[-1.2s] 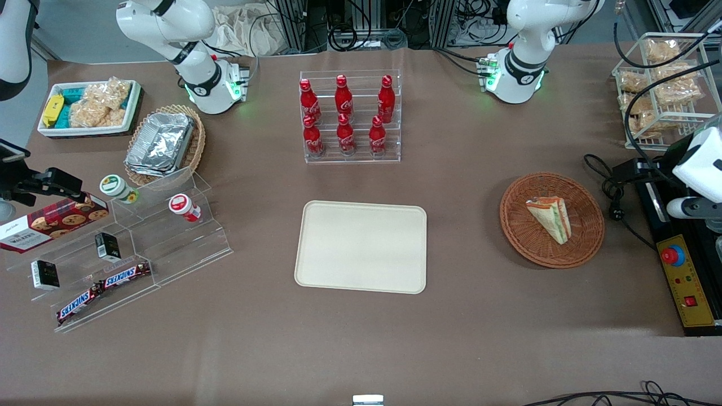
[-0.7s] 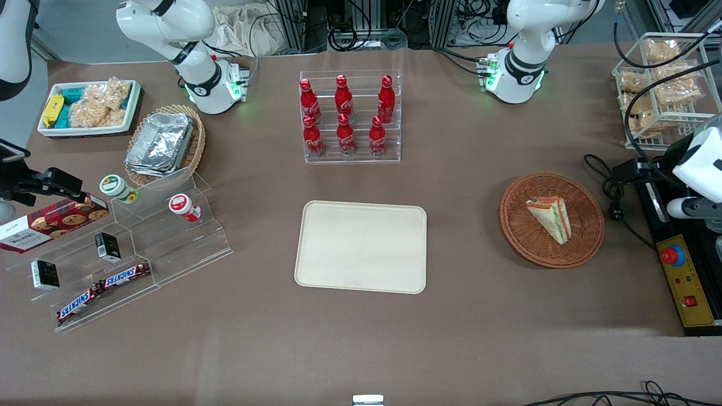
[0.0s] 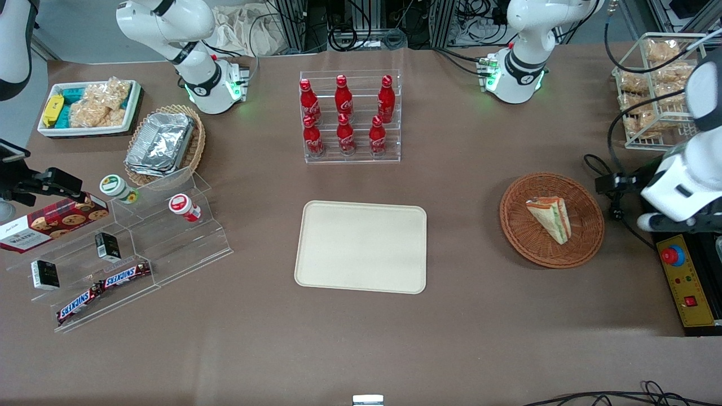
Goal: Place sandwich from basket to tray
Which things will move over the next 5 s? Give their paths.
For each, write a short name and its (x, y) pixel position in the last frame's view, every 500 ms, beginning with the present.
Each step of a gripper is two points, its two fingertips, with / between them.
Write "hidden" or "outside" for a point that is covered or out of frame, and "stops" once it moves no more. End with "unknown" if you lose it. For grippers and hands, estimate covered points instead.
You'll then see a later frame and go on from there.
wrapped triangular sandwich: (551, 218) (551, 218) (551, 218) (551, 218) (551, 218) (562, 213) (575, 207) hidden hidden hidden hidden
gripper: (600, 193)/(645, 193) (570, 213)/(606, 209) (547, 226)/(576, 217) (547, 224)/(574, 214) (546, 225)/(562, 218) (556, 220)/(565, 217) (589, 210)/(596, 208) (517, 215)/(523, 214) (451, 227)/(457, 228) (419, 232)/(425, 233) (412, 238)/(417, 239)

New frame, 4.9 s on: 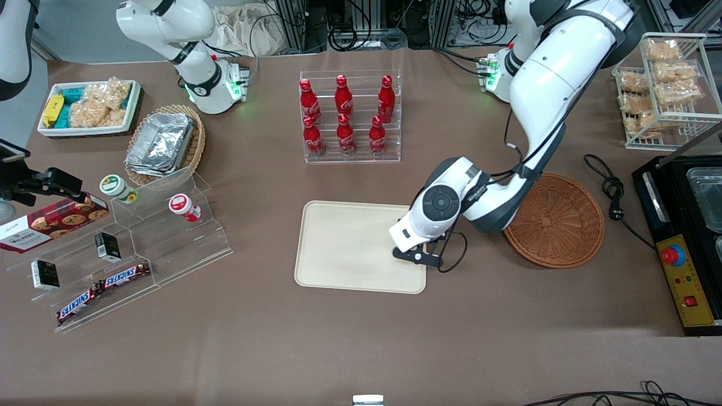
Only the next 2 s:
gripper: (414, 237)/(418, 238) (405, 237)/(414, 239) (398, 235)/(427, 241) (442, 239)/(479, 241) (530, 206)/(577, 205)

